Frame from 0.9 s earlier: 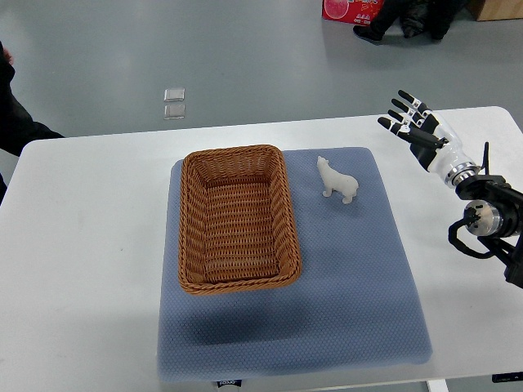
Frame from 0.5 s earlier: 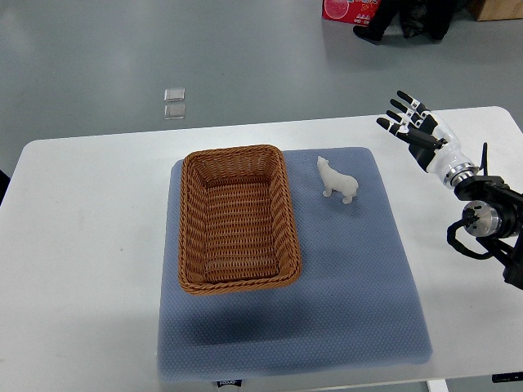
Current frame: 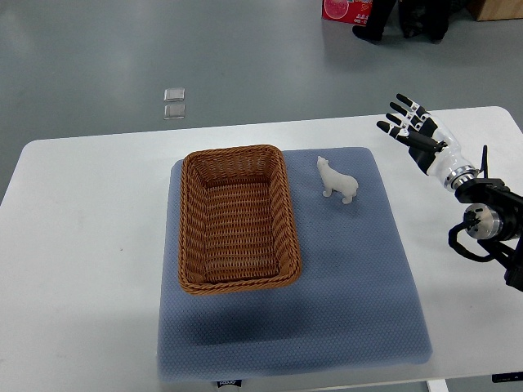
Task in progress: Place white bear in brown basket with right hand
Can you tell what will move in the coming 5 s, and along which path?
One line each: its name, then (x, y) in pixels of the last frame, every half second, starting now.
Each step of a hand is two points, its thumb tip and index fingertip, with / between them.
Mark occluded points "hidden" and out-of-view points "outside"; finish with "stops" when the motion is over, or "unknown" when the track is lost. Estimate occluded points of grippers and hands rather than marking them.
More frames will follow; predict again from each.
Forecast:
white toy bear: (337, 180) (337, 180) (337, 180) (337, 180) (337, 180) (337, 180) (337, 180) (336, 181) (333, 183) (330, 183) (328, 153)
five-fingered robot hand: (396, 137)/(378, 123) (398, 137)/(379, 123) (388, 146)/(367, 133) (355, 133)/(366, 97) (343, 131)/(351, 81) (352, 177)/(340, 126) (355, 202)/(332, 153) (354, 203)/(332, 162) (352, 198)/(335, 168) (350, 192)/(338, 172) (346, 168)/(338, 145)

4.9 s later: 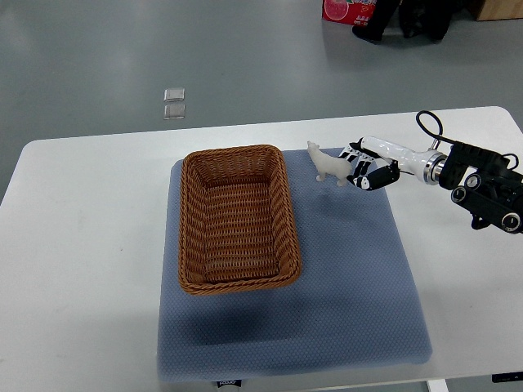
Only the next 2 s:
white toy bear: (330, 164) (322, 110) (254, 160) (243, 214) (246, 216)
five-fingered robot hand: (348, 178)/(340, 156) (338, 128)/(332, 103) (280, 166)/(264, 147) (293, 178)/(257, 123) (338, 131)/(349, 79)

